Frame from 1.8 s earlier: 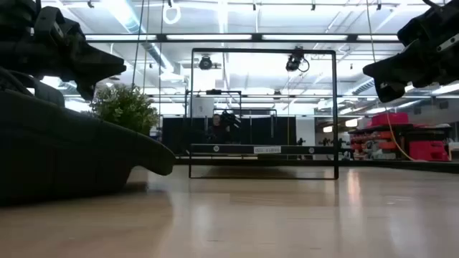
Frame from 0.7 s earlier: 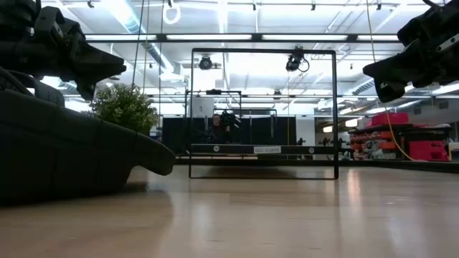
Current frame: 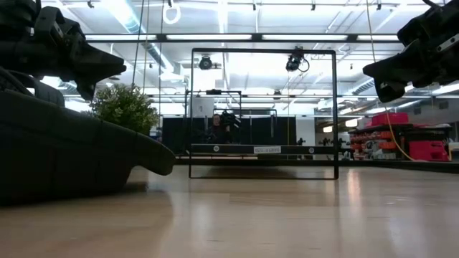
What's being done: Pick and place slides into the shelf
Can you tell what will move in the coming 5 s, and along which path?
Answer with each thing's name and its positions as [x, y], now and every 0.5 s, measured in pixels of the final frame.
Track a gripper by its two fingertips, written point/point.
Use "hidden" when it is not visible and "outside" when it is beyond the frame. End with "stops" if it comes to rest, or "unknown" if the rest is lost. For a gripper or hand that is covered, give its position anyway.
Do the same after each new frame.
robot's right gripper: [364, 72]/[363, 72] [364, 72]/[363, 72] [364, 72]/[363, 72] [364, 72]/[363, 72] [364, 72]/[363, 72] [364, 72]/[363, 72] [364, 72]/[363, 72] [364, 72]/[363, 72] [364, 72]/[363, 72] [363, 72]/[363, 72] [362, 47]/[361, 48]

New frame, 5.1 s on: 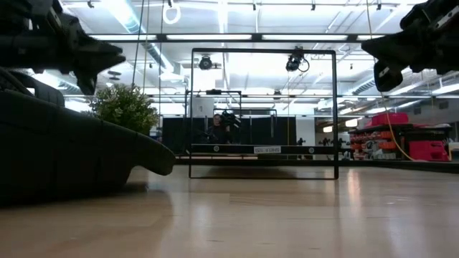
robot's left gripper: [125, 57]/[122, 49] [140, 18]/[138, 10] outside outside outside outside outside outside [53, 14]/outside [33, 41]/[21, 27] [11, 84]/outside
robot's right gripper: [362, 45]/[361, 46] [368, 8]/[367, 9] outside outside outside outside outside outside outside outside outside

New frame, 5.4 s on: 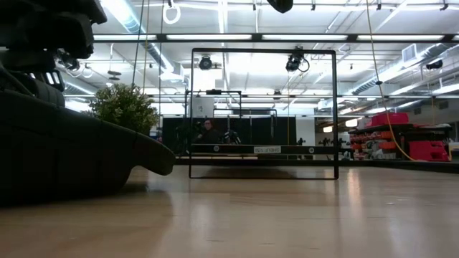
black slide sandal: [30, 109] [30, 109] [30, 108] [26, 102] [35, 87] [107, 50] [174, 34] [237, 38] [265, 79] [270, 92] [283, 97]
robot's left gripper: [8, 66]/outside [8, 70]/outside [46, 94]/[40, 77] [7, 101]/[5, 74] outside [91, 18]/[91, 16] outside [247, 10]/[247, 8] [277, 57]/[277, 56] [280, 69]/[281, 68] [291, 70]/[292, 69]
robot's right gripper: outside outside outside outside outside outside outside outside outside outside/[336, 3] [340, 4]/[337, 10]

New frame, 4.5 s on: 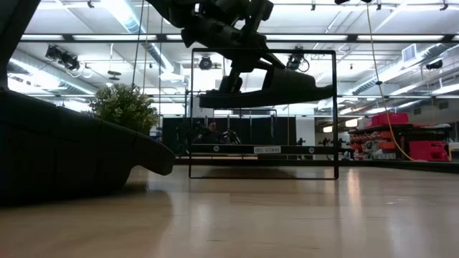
black slide sandal: [270, 92] [283, 97] [274, 106] [273, 115] [272, 123] [270, 125] [267, 128] stops
robot's left gripper: [280, 69]/[281, 68] [291, 70]/[292, 69] [284, 83]/[284, 82] [284, 98]/[284, 97] [286, 100]/[287, 98] [290, 101]/[291, 99] [287, 106]/[291, 102] [283, 111]/[294, 97] [258, 129]/[281, 105] [254, 124]/[277, 97] [230, 98]/[248, 77]
robot's right gripper: outside/[336, 3] [340, 4]/[337, 10] [335, 12]/[334, 18] [335, 14]/[334, 19] stops

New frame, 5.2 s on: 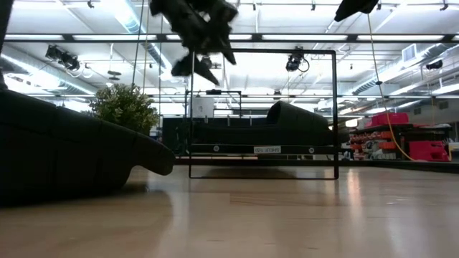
black slide sandal: [65, 148] [65, 148] [65, 148] [65, 148] [65, 148] [65, 148] [65, 148] [65, 148] [64, 148] [62, 144] [61, 138]
robot's left gripper: [216, 81]/[232, 62] [195, 23]/[212, 1] [171, 1]/outside outside outside outside outside outside outside outside outside
robot's right gripper: [338, 16]/[336, 21] [335, 3]/[332, 10] outside outside outside outside outside outside outside [198, 5]/[191, 15] [166, 41]/[194, 62]

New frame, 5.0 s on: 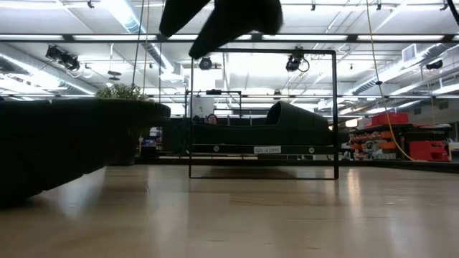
black slide sandal: [61, 138] [61, 138] [61, 139] [60, 139] [58, 138] [57, 134] [55, 130] [71, 46] hidden hidden hidden
robot's right gripper: [166, 41]/[194, 62] [151, 52]/[189, 82] [142, 104]/[183, 136] [127, 105]/[164, 140] [139, 105]/[171, 136] [132, 99]/[163, 131] [139, 104]/[144, 110] outside outside outside outside

